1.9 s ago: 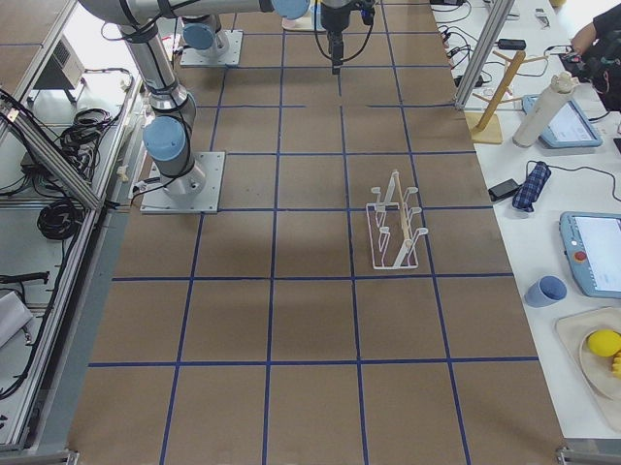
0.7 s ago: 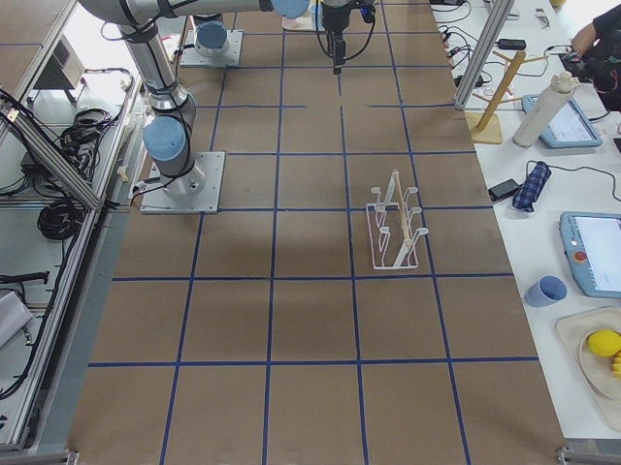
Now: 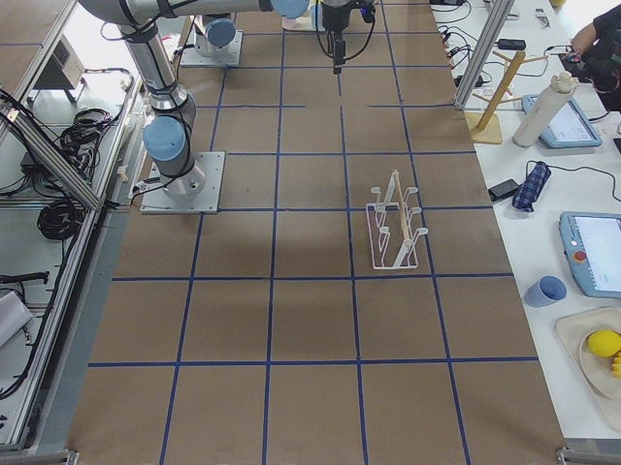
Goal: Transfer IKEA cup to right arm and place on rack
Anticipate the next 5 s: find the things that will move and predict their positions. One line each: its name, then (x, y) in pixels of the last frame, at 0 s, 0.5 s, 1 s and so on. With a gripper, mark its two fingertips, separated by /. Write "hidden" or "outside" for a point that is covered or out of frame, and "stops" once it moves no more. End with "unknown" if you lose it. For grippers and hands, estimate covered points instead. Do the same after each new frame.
robot's left gripper: outside/(330, 5) (332, 2)/(325, 9) (331, 7)/(322, 14) (330, 13)/(322, 19) (324, 19)/(321, 21) (325, 11)/(325, 11) (329, 0)/(329, 0) (329, 13)/(328, 13) (324, 28)/(324, 27) (322, 27)/(322, 26) (314, 23)/(314, 22)
robot's right gripper: (332, 56)/(337, 74) (332, 55)/(337, 74) (332, 55)/(337, 74) (332, 55)/(337, 74) (332, 56)/(337, 74) (332, 56)/(337, 75) (334, 54)/(335, 77) (331, 48)/(327, 75) (331, 37)/(322, 67) (330, 23)/(318, 54) (338, 11)/(319, 40)

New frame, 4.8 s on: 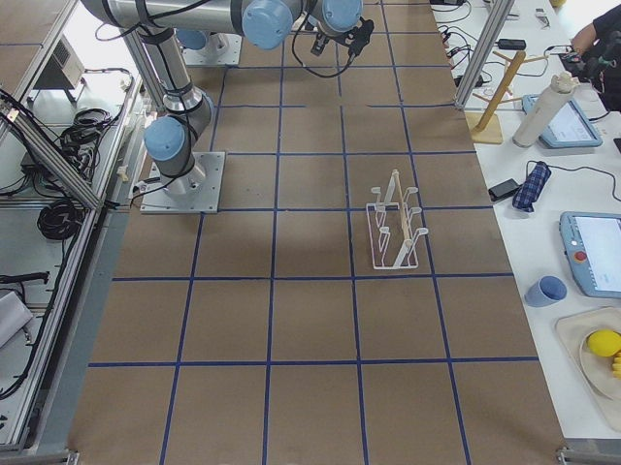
robot's right gripper: (334, 15)/(318, 45) (342, 8)/(318, 31) (340, 13)/(310, 23) (334, 17)/(303, 22) (338, 11)/(307, 16) (333, 11)/(303, 15) (332, 10)/(302, 14) (330, 7)/(300, 13) (328, 7)/(298, 12) (327, 7)/(298, 12) (323, 7)/(302, 11)

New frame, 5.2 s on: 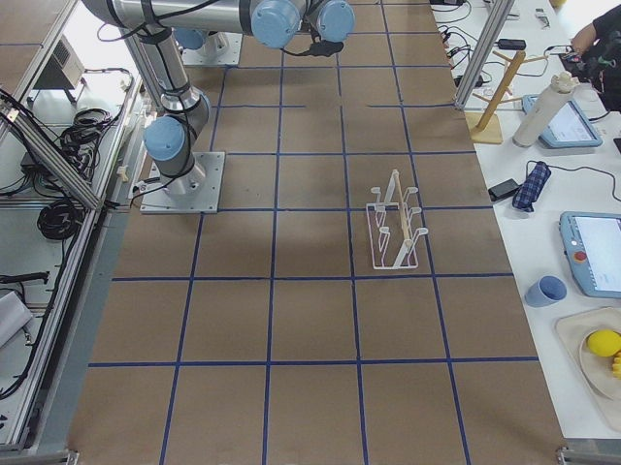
light blue cup: hidden hidden hidden hidden (339, 111) (346, 127) (359, 153) (371, 177) (373, 187) (375, 197) (376, 201)
robot's left gripper: (312, 23)/(312, 19) (312, 30)/(315, 9) (320, 33)/(326, 5) (314, 47)/(316, 30) (320, 48)/(319, 45) (331, 24)/(330, 32) outside outside outside outside outside
robot's right gripper: (323, 6)/(302, 10) (326, 6)/(305, 10) (332, 20)/(311, 27) (336, 48)/(318, 61) (343, 85)/(331, 100) (356, 123)/(351, 138) (369, 151)/(368, 168) (376, 164)/(377, 180) (379, 173)/(380, 190) (382, 181)/(383, 199) (382, 164)/(384, 188)

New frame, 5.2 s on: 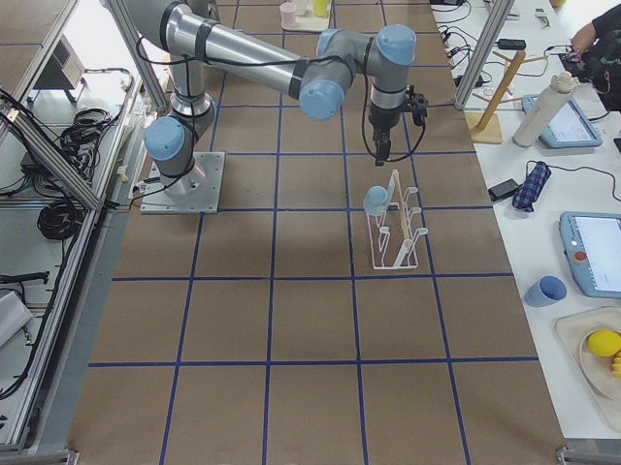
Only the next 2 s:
robot's right gripper: (377, 144)/(380, 167) (366, 84)/(371, 105) (338, 46)/(344, 65) (320, 49)/(325, 67) (323, 49)/(328, 67)

